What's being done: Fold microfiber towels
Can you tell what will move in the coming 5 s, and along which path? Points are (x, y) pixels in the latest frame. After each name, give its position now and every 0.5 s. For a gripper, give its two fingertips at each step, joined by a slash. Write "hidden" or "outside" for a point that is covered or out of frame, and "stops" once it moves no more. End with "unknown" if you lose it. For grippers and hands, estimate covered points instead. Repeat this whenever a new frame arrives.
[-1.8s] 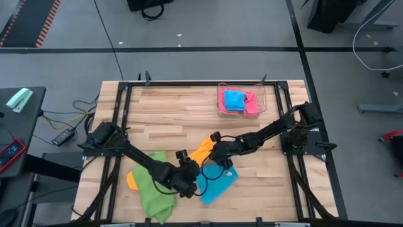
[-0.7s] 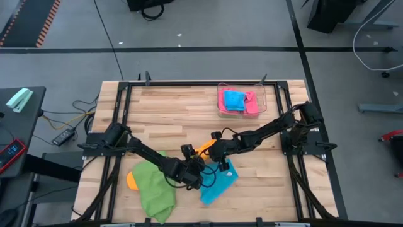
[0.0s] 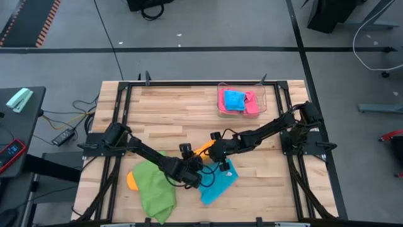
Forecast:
orange microfiber towel: (201, 154) (201, 156) (203, 156) (204, 156) (208, 154) (216, 143) (227, 123) (232, 98) (241, 93) (258, 96) (248, 111)
robot's left gripper: (195, 153)/(197, 159) (196, 159)/(197, 161) (198, 159)/(199, 161) (199, 159)/(200, 161) (199, 159)/(200, 161) (191, 154)/(194, 160) (193, 155)/(194, 160) (196, 155)/(197, 159) (197, 152)/(198, 156) (204, 147)/(204, 151) (213, 145)/(213, 149)
robot's right gripper: (209, 156)/(208, 154) (209, 168)/(205, 157) (206, 163)/(203, 153) (208, 160)/(205, 151) (207, 157)/(206, 154) (215, 143)/(215, 141) (224, 127)/(225, 126) (228, 102)/(228, 101) (237, 96)/(238, 95) (253, 98)/(254, 98) (244, 118)/(245, 117)

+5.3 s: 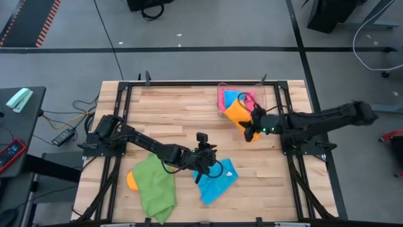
orange microfiber towel: (242, 120) (237, 129) (232, 139) (230, 147) (232, 152) (232, 153) (232, 153) (231, 155) (229, 153) (226, 147) (225, 151)
robot's left gripper: (216, 145)/(217, 149) (213, 151)/(213, 155) (210, 140)/(213, 148) (220, 138)/(224, 152) (222, 143)/(223, 158) (223, 146)/(223, 164) (220, 145)/(221, 162) (220, 148)/(220, 164) (221, 153)/(220, 161) (219, 150)/(219, 151) (217, 155)/(216, 157)
robot's right gripper: (239, 123)/(240, 122) (225, 139)/(225, 138) (224, 144)/(224, 143) (229, 149)/(229, 148) (231, 153)/(231, 151) (230, 152)/(230, 151) (229, 151)/(229, 150) (229, 157)/(229, 156) (229, 154)/(228, 152) (228, 145)/(227, 138) (232, 147)/(230, 137)

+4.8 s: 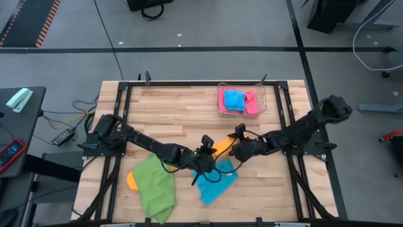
orange microfiber towel: (225, 148) (225, 154) (224, 158) (224, 159) (224, 161) (224, 161) (227, 157) (227, 152) (225, 148) (223, 143) (232, 147)
robot's left gripper: (217, 150)/(216, 152) (215, 161)/(214, 162) (214, 164)/(213, 166) (210, 163)/(209, 166) (210, 167)/(209, 173) (212, 167)/(211, 170) (215, 158)/(214, 160) (215, 149)/(214, 151) (219, 147)/(218, 149) (215, 153)/(215, 154) (222, 157)/(222, 158)
robot's right gripper: (229, 144)/(228, 135) (235, 154)/(232, 144) (237, 159)/(234, 149) (236, 165)/(232, 154) (236, 165)/(232, 154) (240, 166)/(236, 154) (239, 169)/(236, 157) (233, 178)/(231, 164) (223, 169)/(224, 157) (225, 153)/(224, 143) (239, 157)/(237, 145)

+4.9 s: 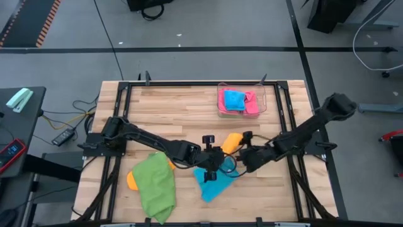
orange microfiber towel: (230, 146) (238, 152) (231, 151) (225, 150) (223, 149) (221, 149) (221, 149) (221, 149) (221, 149) (220, 146) (220, 145)
robot's left gripper: (221, 156)/(221, 157) (228, 159)/(229, 160) (220, 155)/(220, 156) (211, 152)/(212, 155) (201, 140)/(204, 147) (205, 153)/(203, 163) (212, 156)/(207, 163) (212, 156)/(208, 160) (211, 158)/(211, 158) (212, 150)/(212, 150) (212, 147)/(212, 148)
robot's right gripper: (235, 156)/(234, 144) (246, 156)/(245, 143) (247, 155)/(246, 142) (245, 156)/(245, 143) (244, 156)/(243, 143) (241, 154)/(241, 141) (240, 154)/(240, 141) (240, 154)/(240, 141) (239, 155)/(239, 142) (226, 158)/(228, 145) (220, 158)/(222, 146)

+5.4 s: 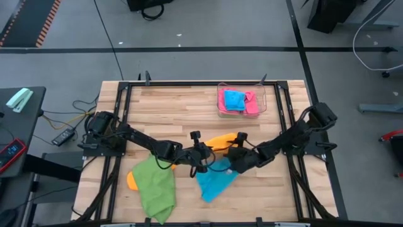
orange microfiber towel: (220, 144) (220, 143) (219, 143) (217, 140) (216, 137) (216, 138) (217, 139) (219, 141) (220, 148) (219, 155) (219, 159)
robot's left gripper: (213, 147)/(213, 147) (212, 148)/(212, 148) (210, 148)/(210, 149) (204, 135)/(204, 137) (198, 132)/(200, 136) (199, 137)/(201, 144) (204, 138)/(205, 143) (207, 151)/(207, 152) (212, 169)/(212, 169) (211, 180)/(210, 185) (212, 157)/(212, 164)
robot's right gripper: (225, 151)/(227, 141) (234, 145)/(235, 140) (234, 145)/(234, 144) (229, 130)/(229, 130) (229, 123)/(229, 123) (228, 124)/(228, 124) (228, 125)/(228, 125) (228, 126)/(228, 126) (228, 126)/(228, 126) (228, 130)/(228, 130) (226, 140)/(226, 140)

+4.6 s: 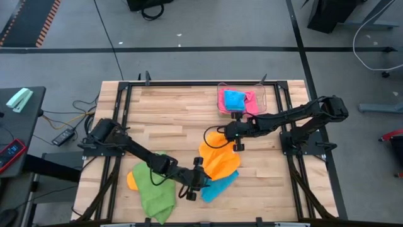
orange microfiber towel: (219, 156) (219, 160) (220, 167) (220, 175) (222, 177) stops
robot's left gripper: (212, 179)/(211, 186) (211, 153)/(211, 160) (218, 149)/(217, 159) (215, 157)/(213, 166) (215, 165)/(213, 174) (215, 173)/(214, 181) (211, 165)/(212, 173) (216, 165)/(216, 173) (226, 172)/(225, 182) (225, 175)/(224, 183) (226, 187)/(224, 193)
robot's right gripper: (228, 132)/(228, 131) (226, 144)/(226, 143) (228, 159)/(228, 159) (237, 183)/(237, 183) (238, 179)/(238, 179) (242, 193)/(242, 193) (244, 197)/(244, 197) (243, 196)/(243, 196) stops

